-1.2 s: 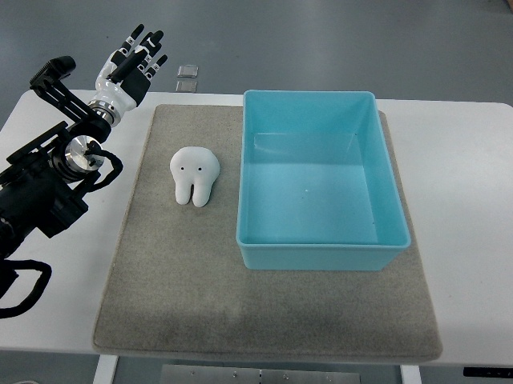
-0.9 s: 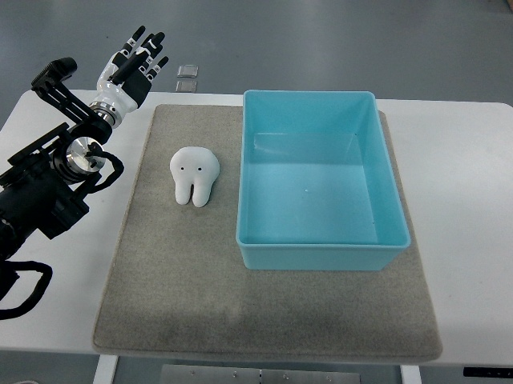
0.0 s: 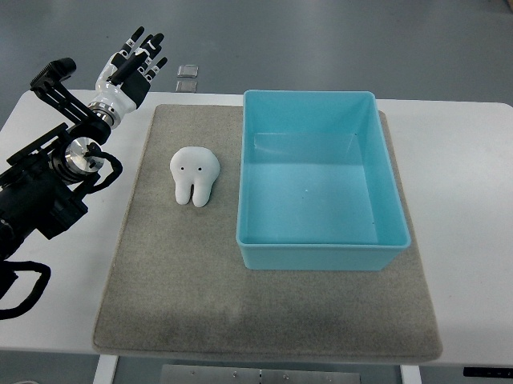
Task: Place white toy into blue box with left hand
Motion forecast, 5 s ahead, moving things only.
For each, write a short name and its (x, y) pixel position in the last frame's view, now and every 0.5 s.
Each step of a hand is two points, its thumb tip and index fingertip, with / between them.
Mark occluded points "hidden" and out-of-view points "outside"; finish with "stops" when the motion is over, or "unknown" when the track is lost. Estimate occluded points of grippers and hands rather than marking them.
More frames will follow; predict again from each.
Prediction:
white tooth-shaped plush toy: (195, 174) (195, 174) (195, 174) (195, 174) (195, 174) (195, 174) (195, 174) (195, 174) (192, 180) (191, 164) (199, 135)
black and white robot hand: (161, 35)/(142, 28) (169, 34)/(149, 18) (191, 61)/(174, 24) (203, 126)/(215, 67) (186, 162)/(216, 108) (183, 182)/(221, 132) (189, 189)/(227, 142) (188, 194)/(224, 153) (192, 190)/(216, 166) (198, 168)/(213, 151) (207, 138)/(220, 120)

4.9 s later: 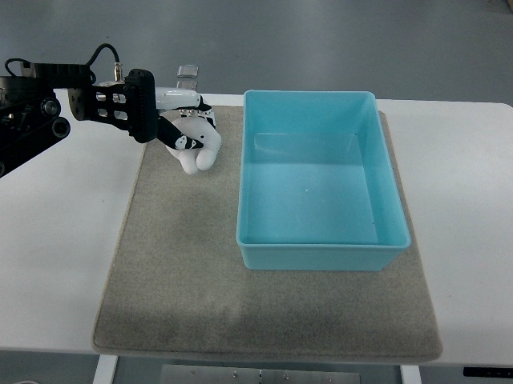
white tooth-shaped plush toy: (194, 142) (220, 106) (262, 120) (277, 150) (304, 180) (304, 188) stops
black and white robot hand: (202, 146)/(215, 128) (228, 108)/(240, 88) (270, 122)/(282, 101) (282, 154)/(301, 133) (276, 168)/(307, 127) (262, 133)/(287, 83) (221, 82)/(220, 21) (196, 37)/(174, 6) (178, 20)/(154, 10) (182, 15)/(165, 8) (176, 25)/(158, 20)

